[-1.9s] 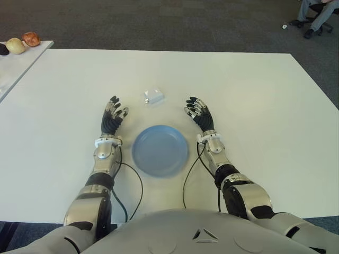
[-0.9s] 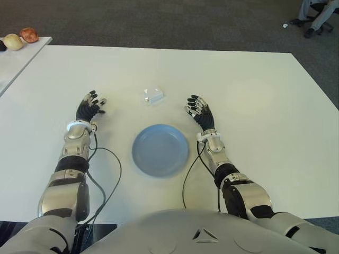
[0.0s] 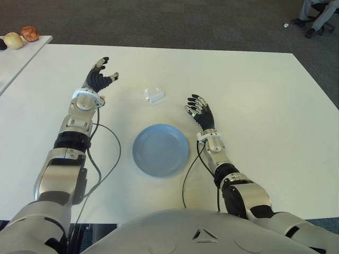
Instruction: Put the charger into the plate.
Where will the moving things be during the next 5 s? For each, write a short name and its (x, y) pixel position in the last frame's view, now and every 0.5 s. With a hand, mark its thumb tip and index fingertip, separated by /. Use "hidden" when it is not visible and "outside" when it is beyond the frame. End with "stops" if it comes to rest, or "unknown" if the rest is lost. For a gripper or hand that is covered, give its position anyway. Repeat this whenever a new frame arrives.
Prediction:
white charger: (154, 96) (154, 96) (154, 96) (154, 96) (154, 96) (154, 96) (154, 96) (154, 96) (154, 97) (153, 98) (140, 100)
left robot hand: (118, 74)/(108, 58) (135, 84)/(129, 59) (139, 93)/(142, 66) (141, 104)/(152, 80) (145, 108)/(157, 85) (149, 110)/(161, 89) (151, 110)/(162, 93) (154, 110)/(162, 95) (156, 111)/(161, 94) (158, 112)/(160, 93) (140, 118)/(147, 98)

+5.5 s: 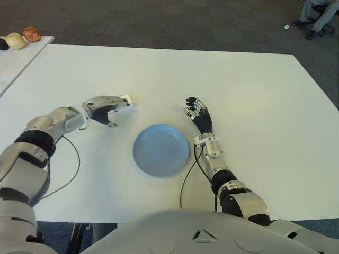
left robot hand: (116, 126)/(130, 104) (111, 130)/(126, 107) (105, 133)/(122, 110) (100, 138)/(119, 113) (101, 138)/(120, 111) (122, 121)/(127, 98) (133, 110)/(130, 89) (135, 109)/(131, 89) (134, 112)/(131, 91) (132, 114)/(129, 93) (129, 117)/(127, 96)

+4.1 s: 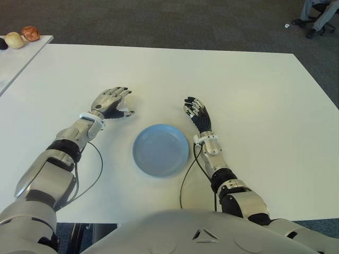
left robot hand: (134, 112)/(131, 92) (131, 115)/(129, 94) (128, 117)/(126, 96) (127, 118)/(124, 97) (127, 118)/(122, 97) (128, 117)/(120, 96) (129, 116)/(120, 95) stops

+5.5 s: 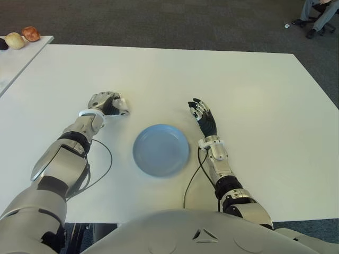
white charger: (120, 106) (121, 106) (121, 106) (123, 108) (130, 89) (141, 92) (151, 106) (157, 113) (159, 125) (161, 136) (162, 144)
left robot hand: (129, 113)/(119, 97) (130, 113)/(121, 97) (131, 114)/(121, 98) (134, 115)/(123, 99) (142, 99)/(132, 80) (153, 105)/(139, 78) (163, 121)/(150, 92) (167, 130)/(156, 98) (168, 139)/(159, 111) (169, 149)/(163, 124) (169, 155)/(165, 132)

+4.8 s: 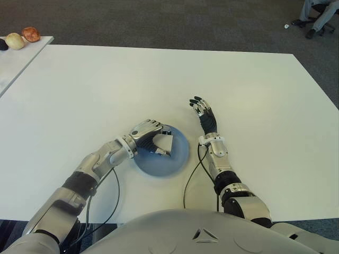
left robot hand: (170, 155)/(165, 132) (169, 156)/(165, 132) (167, 157)/(173, 130) (168, 156)/(180, 126) (170, 155)/(182, 122) (165, 131)/(174, 97) (139, 105)/(136, 76) (113, 98)/(101, 79) (110, 112)/(96, 96) (110, 126)/(96, 110) (117, 127)/(103, 110)

